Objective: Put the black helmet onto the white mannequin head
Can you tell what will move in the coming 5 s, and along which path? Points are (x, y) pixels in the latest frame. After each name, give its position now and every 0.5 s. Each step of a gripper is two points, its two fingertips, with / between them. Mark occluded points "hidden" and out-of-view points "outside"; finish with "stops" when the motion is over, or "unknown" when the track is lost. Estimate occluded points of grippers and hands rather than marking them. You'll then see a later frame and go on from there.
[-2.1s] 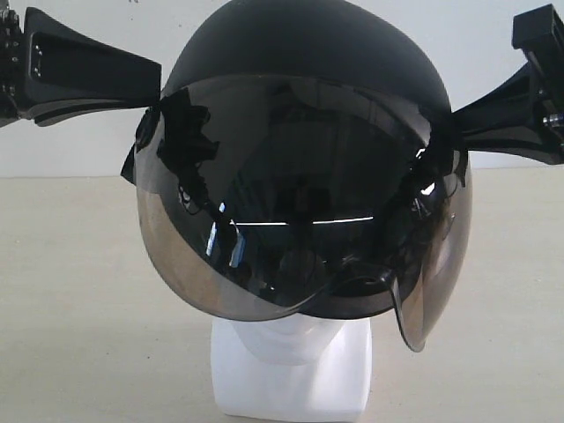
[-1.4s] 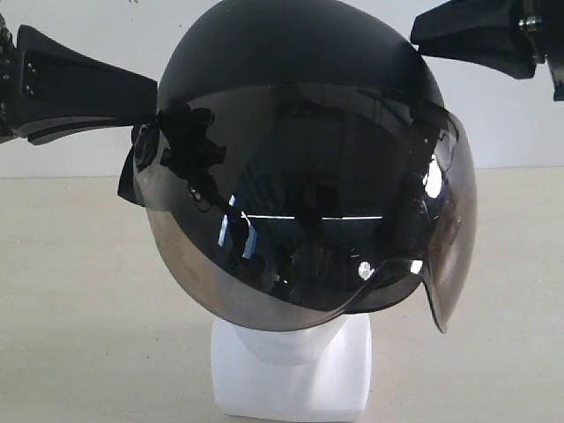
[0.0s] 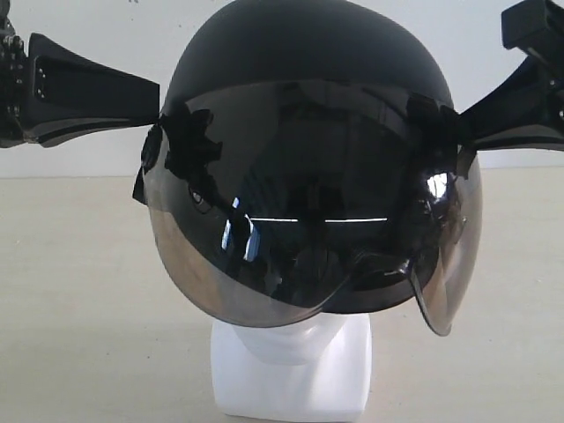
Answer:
black helmet with tinted visor: (312, 160) (316, 155) (312, 155) (300, 158) stops
left gripper: (159, 100)/(156, 114) (153, 130)/(151, 143) (150, 139)/(148, 150) (111, 73)/(109, 85) (97, 32)/(96, 45) (115, 13)/(114, 24) (126, 2)/(125, 11) outside outside outside outside
right gripper: (458, 126)/(464, 143) (449, 75)/(460, 92) (452, 69)/(462, 86) (464, 44)/(477, 61) (490, 46)/(505, 62) (459, 31)/(475, 47) (441, 21)/(457, 38) stops

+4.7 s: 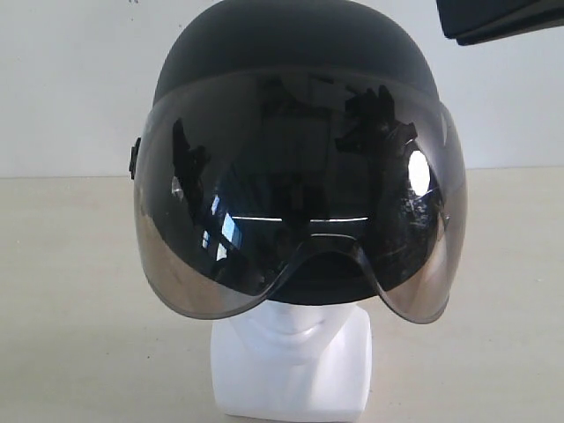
black helmet with tinted visor: (300, 158) (300, 158) (300, 158) (300, 158) (300, 158) (300, 158) (300, 158) (302, 158) (301, 164) (299, 170) (293, 174)
left gripper: outside outside outside outside outside outside (194, 48)/(188, 61) (179, 85)/(173, 96) (173, 111)/(167, 121) (168, 123)/(163, 131) (172, 75)/(167, 85)
right gripper: (441, 20)/(457, 37) (441, 20)/(457, 37) (441, 19)/(457, 36) (438, 0)/(453, 14) (428, 19)/(443, 34) (419, 38)/(434, 54) (409, 57)/(424, 74) (410, 60)/(425, 76) (402, 81)/(416, 96) (397, 100)/(409, 115) (397, 112)/(410, 127)

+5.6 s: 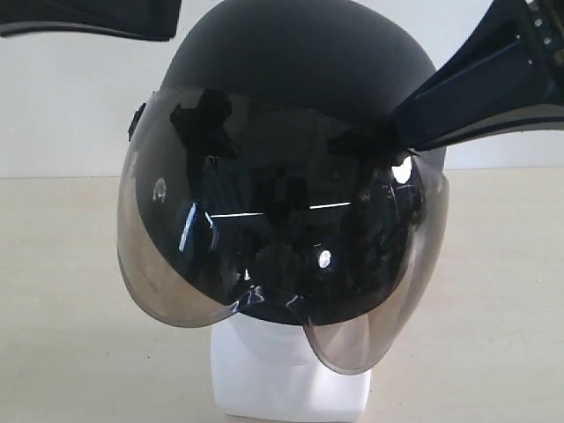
black helmet with tinted visor: (285, 178) (296, 180) (303, 182) (305, 185) (305, 182) (303, 181) (296, 181) stops
left gripper: (177, 18)/(172, 29) (190, 67)/(184, 76) (193, 100)/(187, 108) (180, 141)/(174, 148) (167, 205)/(162, 210) (168, 219)/(162, 224) (162, 204)/(157, 210) (146, 177)/(141, 185) (113, 159)/(108, 166) (75, 144)/(71, 150) (29, 129)/(27, 137)
right gripper: (397, 127)/(411, 141) (398, 125)/(412, 140) (399, 125)/(412, 141) (401, 184)/(412, 198) (404, 203)/(417, 217) (406, 196)/(419, 210) (402, 176)/(415, 189) (405, 135)/(419, 150) (456, 124)/(470, 136) (519, 121)/(533, 130) (520, 122)/(534, 132)

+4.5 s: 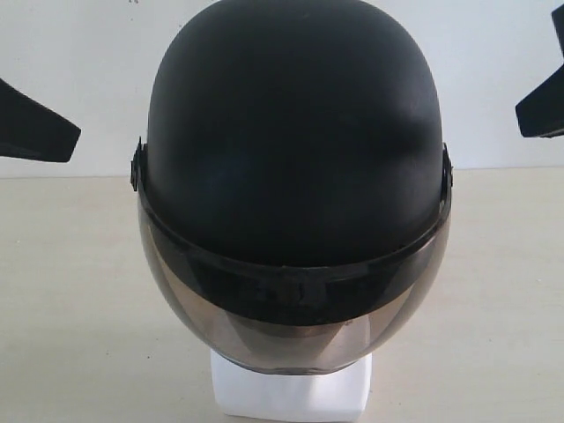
left gripper: (75, 144)/(71, 150) (29, 129)/(27, 137) (2, 120)/(0, 129) (2, 120)/(0, 129) (2, 120)/(0, 129) outside outside outside outside outside outside

